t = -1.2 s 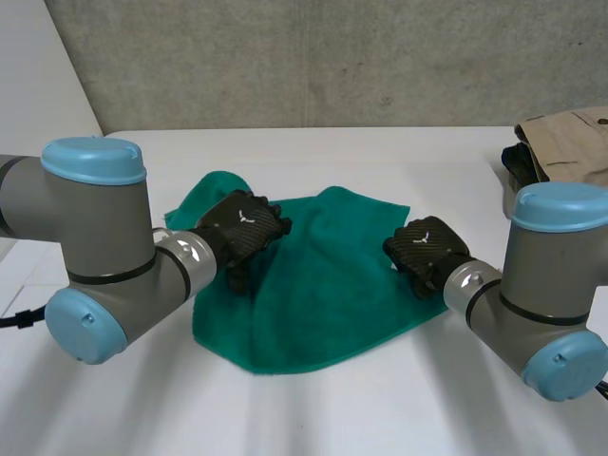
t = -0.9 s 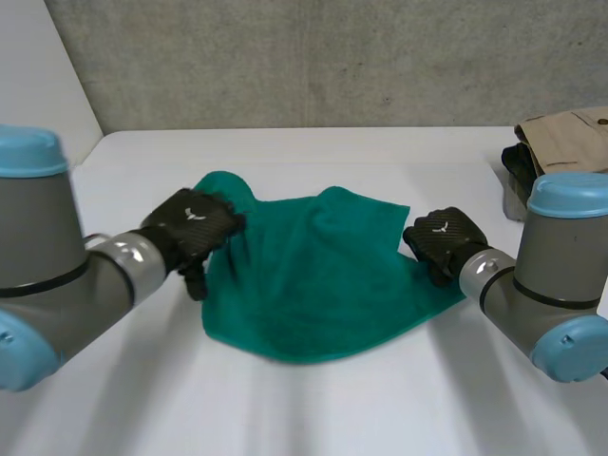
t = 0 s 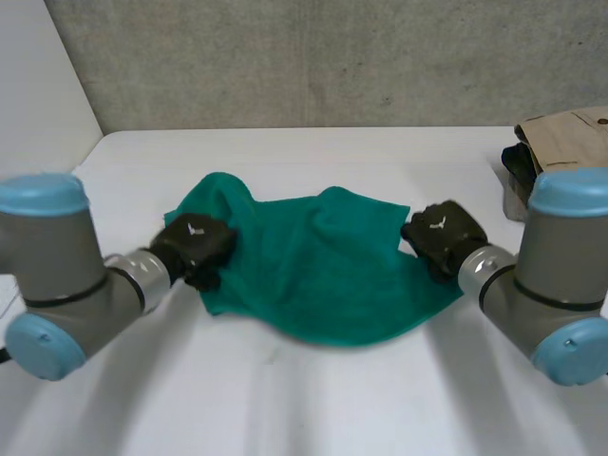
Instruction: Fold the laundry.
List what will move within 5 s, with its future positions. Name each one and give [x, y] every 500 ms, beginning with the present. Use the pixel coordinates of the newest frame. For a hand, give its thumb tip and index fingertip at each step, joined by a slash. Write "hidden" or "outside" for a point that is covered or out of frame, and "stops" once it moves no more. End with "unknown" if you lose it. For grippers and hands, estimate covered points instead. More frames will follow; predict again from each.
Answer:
green towel: [309, 258] [295, 260] [276, 272] [285, 267] [288, 225] [270, 119] [295, 187] [312, 234] [323, 258] [325, 254] [296, 157]
left black-gloved robot hand: [215, 283]/[228, 261] [200, 247]/[219, 202] [192, 285]/[215, 230] [177, 319]/[193, 287] [177, 280]/[186, 261] outside [136, 222]/[132, 209] [129, 243]/[128, 228] [120, 271]/[122, 254] [109, 253]/[115, 236] [104, 120]/[109, 104]
right black-gloved robot hand: [435, 276]/[418, 254] [429, 263]/[413, 238] [413, 271]/[398, 244] [425, 263]/[410, 237] [454, 200]/[441, 177] [492, 65]/[482, 43] [465, 186]/[452, 162] [472, 251]/[456, 229] [497, 274]/[478, 254] [513, 258]/[494, 238] [479, 141]/[467, 114]

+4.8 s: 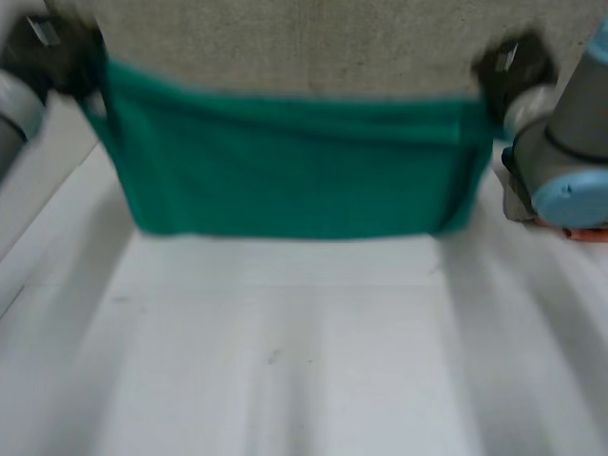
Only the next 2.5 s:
green towel: [295, 160] [299, 152] [318, 225] [316, 225] [309, 220] [304, 217]
left black-gloved robot hand: [97, 93]/[103, 76] [116, 167]/[120, 155] [128, 213]/[132, 199] stops
right black-gloved robot hand: [494, 116]/[483, 89] [453, 185]/[438, 158] [487, 259]/[457, 202] [467, 295]/[440, 255] [461, 267]/[441, 240] [456, 245]/[443, 229]

